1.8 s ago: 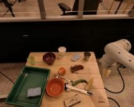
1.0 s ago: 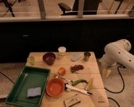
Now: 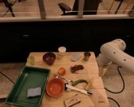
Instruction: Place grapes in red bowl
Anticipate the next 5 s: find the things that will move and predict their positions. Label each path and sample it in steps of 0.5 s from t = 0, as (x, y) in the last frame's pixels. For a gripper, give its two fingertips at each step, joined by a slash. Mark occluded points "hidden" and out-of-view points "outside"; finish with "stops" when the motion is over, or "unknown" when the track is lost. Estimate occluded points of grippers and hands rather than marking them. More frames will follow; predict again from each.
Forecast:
robot's right gripper: (100, 76)/(96, 61) (97, 74)/(94, 60) (95, 73)/(91, 59) (93, 71)/(89, 58) (91, 71)/(87, 57) (90, 71)/(86, 57) (88, 70)/(84, 57) (86, 70)/(83, 58) (85, 71)/(82, 58) (84, 71)/(81, 59) (83, 72)/(80, 60)

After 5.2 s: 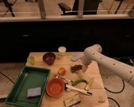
bunch of red grapes: (77, 68) (77, 68) (77, 68) (77, 68) (77, 69) (77, 69) (77, 70) (77, 70) (78, 70) (79, 71) (79, 71)
robot's right gripper: (83, 72)/(80, 60) (82, 74)/(80, 62) (82, 74)/(79, 63) (82, 75)/(79, 64) (81, 76)/(78, 65) (80, 74)/(79, 68) (80, 72)/(80, 71) (81, 70)/(81, 69) (81, 70)/(80, 69) stops

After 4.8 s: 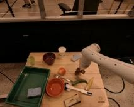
bunch of red grapes: (79, 71) (79, 71) (78, 72) (79, 73) (80, 74) stops
robot's right gripper: (81, 70)/(80, 69) (80, 73)/(78, 67) (80, 76)/(77, 66) (79, 75)/(77, 68) (78, 72)/(77, 71) (79, 77)/(76, 69) (78, 75)/(76, 70) (78, 76)/(76, 70) (79, 78)/(75, 71) (80, 78)/(75, 69) (83, 79)/(79, 67)

